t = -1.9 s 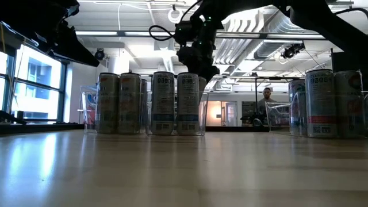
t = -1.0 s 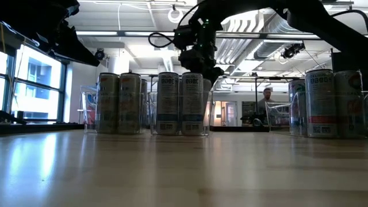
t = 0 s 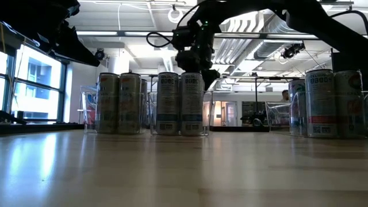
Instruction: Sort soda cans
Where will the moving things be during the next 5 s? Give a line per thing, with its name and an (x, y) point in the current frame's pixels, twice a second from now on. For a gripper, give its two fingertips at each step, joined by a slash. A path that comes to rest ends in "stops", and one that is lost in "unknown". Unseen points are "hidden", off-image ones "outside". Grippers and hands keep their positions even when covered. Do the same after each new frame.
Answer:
clear bin of blue-striped cans: (181, 113) (181, 113) (181, 113) (181, 113) (181, 113) (181, 113) (181, 113) (181, 113) (181, 113) (176, 113) (171, 113)
clear bin of red-striped cans: (320, 115) (320, 115) (320, 115) (320, 115) (320, 115) (317, 115) (306, 115) (285, 115) (263, 114) (243, 114) (238, 114)
robot's right gripper: (191, 92)/(202, 97) (191, 79)/(202, 86) (207, 43)/(214, 48) (290, 40)/(283, 45) (310, 94)/(308, 89) (312, 105)/(311, 102) (289, 107)/(289, 107) (262, 106)/(262, 106) (241, 108)/(241, 108) (211, 104)/(211, 104) (210, 102)/(210, 100)

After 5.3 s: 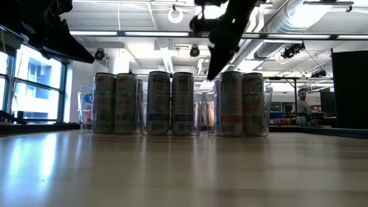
robot's left gripper: (94, 60)/(94, 60) (90, 67)/(90, 67) (103, 110)/(103, 110) (118, 112)/(118, 112) (123, 109)/(123, 109) (128, 104)/(128, 104) (121, 109)/(121, 109) (119, 112)/(119, 112) (117, 112)/(117, 112) (122, 110)/(122, 110) (122, 110)/(122, 110)
robot's right gripper: (209, 83)/(211, 82) (251, 48)/(247, 52) (245, 113)/(245, 113) (230, 111)/(230, 111) (218, 97)/(218, 97) (186, 101)/(186, 101) (171, 114)/(171, 114) (171, 110)/(172, 110) (229, 109)/(229, 109) (257, 135)/(257, 135) (243, 126)/(243, 126)

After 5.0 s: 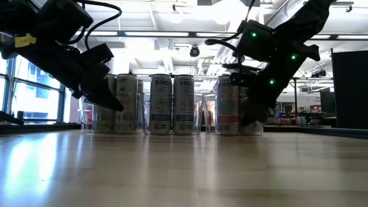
robot's left gripper: (122, 110)/(122, 110) (123, 109)/(123, 109) (109, 99)/(109, 99) (63, 125)/(63, 125) (86, 115)/(86, 115) (87, 117)/(87, 117) (94, 87)/(94, 87) (104, 34)/(104, 34) (88, 22)/(88, 22) (92, 37)/(92, 37) (99, 54)/(99, 54)
robot's right gripper: (243, 126)/(243, 126) (240, 125)/(240, 125) (243, 102)/(243, 102) (294, 112)/(294, 112) (276, 119)/(276, 119) (269, 118)/(269, 118) (305, 110)/(305, 110) (292, 2)/(292, 2) outside (310, 17)/(310, 17) (310, 27)/(310, 27)

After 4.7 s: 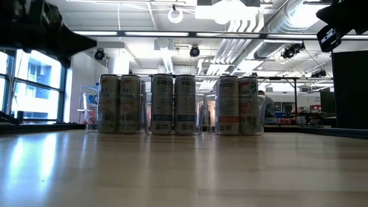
robot's left gripper: (97, 43)/(97, 43) (98, 53)/(98, 53) (97, 55)/(97, 55) (94, 55)/(94, 55) stops
robot's right gripper: (315, 15)/(315, 15) (307, 35)/(307, 35) (292, 41)/(292, 41) (287, 56)/(287, 56) stops

